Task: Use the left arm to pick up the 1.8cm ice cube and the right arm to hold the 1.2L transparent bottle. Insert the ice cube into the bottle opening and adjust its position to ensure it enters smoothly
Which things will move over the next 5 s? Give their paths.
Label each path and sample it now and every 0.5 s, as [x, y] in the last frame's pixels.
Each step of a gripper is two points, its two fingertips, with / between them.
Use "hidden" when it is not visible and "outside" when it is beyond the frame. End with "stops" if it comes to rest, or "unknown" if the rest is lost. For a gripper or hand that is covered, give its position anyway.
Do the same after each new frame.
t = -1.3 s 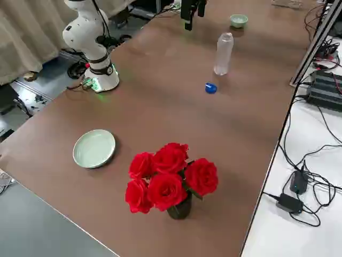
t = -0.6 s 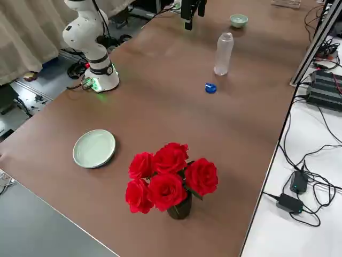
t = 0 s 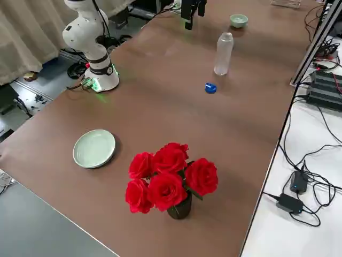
left gripper: [188, 29]/[201, 16] [205, 39]/[218, 21] [222, 49]/[236, 27] [232, 55]/[247, 36] [216, 51]/[234, 55] [216, 56]/[232, 60] [216, 59]/[231, 64] stops

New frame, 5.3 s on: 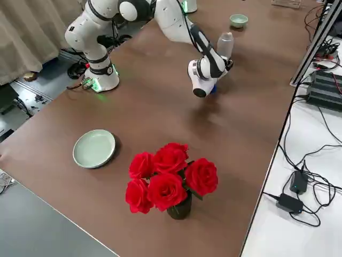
small ice cube: hidden hidden hidden [228, 24] [230, 29] [230, 31] [230, 33] hidden hidden hidden hidden
right gripper: outside outside outside [228, 25]/[229, 22] [230, 28]/[231, 26] [230, 28]/[233, 25] [231, 28]/[234, 24] [238, 10]/[241, 7] outside outside outside

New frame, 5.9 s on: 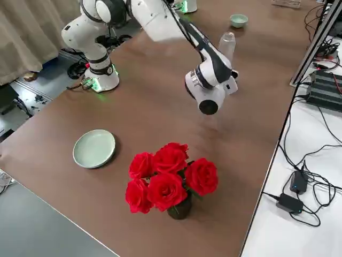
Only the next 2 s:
left gripper: [215, 67]/[237, 74] [214, 67]/[229, 68] [213, 66]/[221, 62] [208, 63]/[212, 55] [189, 54]/[201, 40]

